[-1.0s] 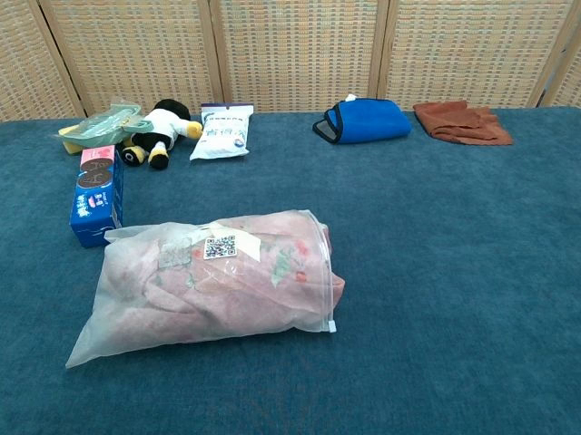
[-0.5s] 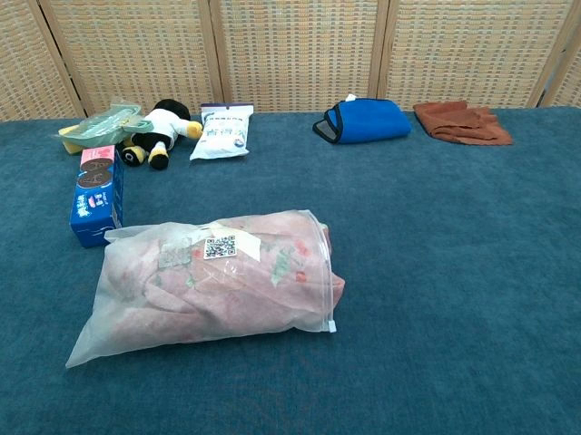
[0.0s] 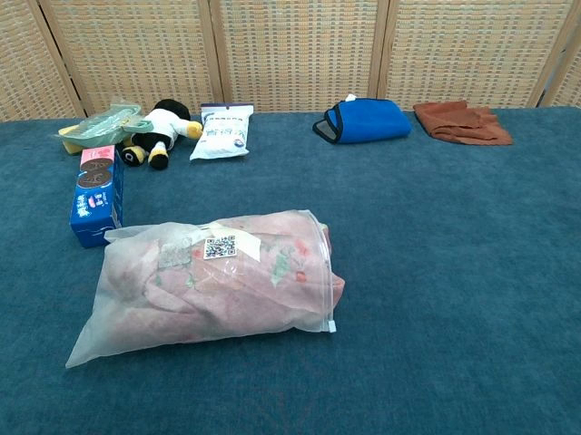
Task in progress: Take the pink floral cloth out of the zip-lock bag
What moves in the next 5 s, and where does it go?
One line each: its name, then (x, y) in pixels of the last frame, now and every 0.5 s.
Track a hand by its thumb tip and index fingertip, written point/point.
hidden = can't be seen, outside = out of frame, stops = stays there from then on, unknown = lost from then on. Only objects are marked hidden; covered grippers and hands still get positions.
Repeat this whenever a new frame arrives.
translucent zip-lock bag: (209, 282) (209, 282) (211, 284) (212, 266) (223, 198) (257, 104) (305, 80) (352, 91) (383, 91) (392, 91) (399, 86)
pink floral cloth: (221, 279) (221, 279) (222, 280) (222, 261) (231, 192) (264, 95) (312, 71) (359, 83) (386, 85) (385, 86) (381, 85)
left robot hand: outside (104, 295)/(153, 178) (176, 315)/(212, 216) (203, 292)/(217, 217) (220, 215)/(214, 147) (251, 125)/(235, 42) (291, 105)/(274, 18) (330, 119)/(317, 38) (356, 120)/(343, 39) (362, 120)/(348, 40) (369, 116)/(354, 35)
right robot hand: outside outside outside outside outside outside outside outside (524, 25)/(507, 0) (495, 38)/(477, 0) (463, 58)/(449, 5)

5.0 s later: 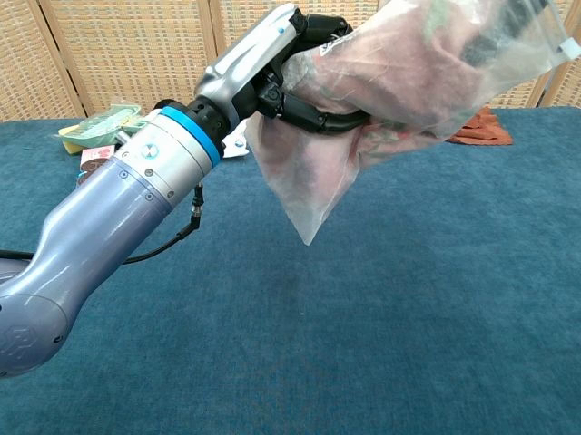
translucent zip-lock bag: (399, 86) (389, 87) (340, 156) (395, 245) (396, 255) (389, 256) (384, 253) (344, 195) (143, 167) (71, 185) (64, 192)
pink floral cloth: (381, 85) (372, 87) (340, 154) (398, 242) (399, 251) (393, 253) (391, 251) (411, 183) (443, 202) (449, 221) (458, 243)
left robot hand: (369, 116)/(354, 35) (360, 115)/(346, 33) (303, 182)/(310, 107) (200, 216)/(238, 121) (239, 241)/(277, 195) (269, 248)/(309, 208) (275, 243)/(300, 218) (233, 177)/(242, 158) outside outside outside
right robot hand: (463, 58)/(449, 5) (442, 56)/(431, 11) (418, 132)/(408, 91) (466, 227)/(441, 186) (472, 247)/(445, 206) (458, 247)/(433, 202) (453, 246)/(430, 200) (500, 169)/(469, 115) (512, 152)/(486, 104) (521, 174)/(474, 100) outside

